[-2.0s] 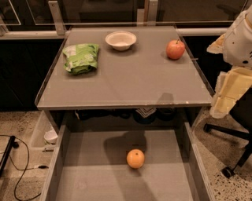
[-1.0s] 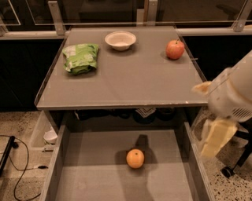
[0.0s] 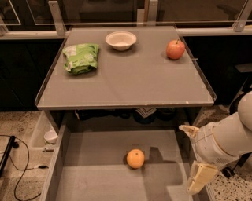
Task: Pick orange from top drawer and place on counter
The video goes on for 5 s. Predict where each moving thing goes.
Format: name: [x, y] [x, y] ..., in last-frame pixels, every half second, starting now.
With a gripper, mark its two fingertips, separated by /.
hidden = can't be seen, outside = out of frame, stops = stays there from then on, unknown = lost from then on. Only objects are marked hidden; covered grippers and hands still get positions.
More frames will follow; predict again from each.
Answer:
orange: [135, 159] [135, 159] [135, 159] [135, 159] [135, 159] [135, 159] [135, 159] [137, 157] [138, 156] [141, 151] [150, 139]
robot gripper: [180, 127]/[190, 192] [169, 129]/[176, 190] [159, 130]/[161, 186] [149, 131]/[151, 183] [141, 133]/[143, 183] [135, 135]/[139, 182] [133, 139]/[136, 178] [134, 141]/[136, 174] [134, 142]/[136, 169] [137, 140]/[138, 163] [144, 127]/[146, 152]

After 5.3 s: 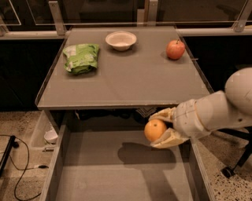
orange: [156, 131] [162, 115] [163, 110] [160, 79] [152, 54] [149, 50] [150, 52] [148, 61] [147, 71] [145, 73] [145, 74]
robot gripper: [149, 119]/[152, 145] [156, 101]/[157, 130] [156, 97]/[157, 125] [154, 66]/[156, 93] [147, 43]/[149, 68] [145, 39]/[146, 62] [146, 42]/[147, 64] [145, 51]/[146, 73] [144, 62]/[145, 82] [142, 64]/[144, 84] [141, 65]/[143, 85]

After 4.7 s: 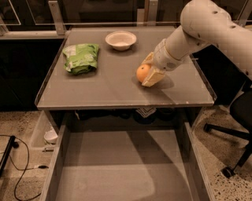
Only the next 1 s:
orange: [145, 74] [147, 74] [152, 74]
robot gripper: [141, 65]/[143, 85] [142, 62]/[145, 88] [143, 52]/[150, 98]

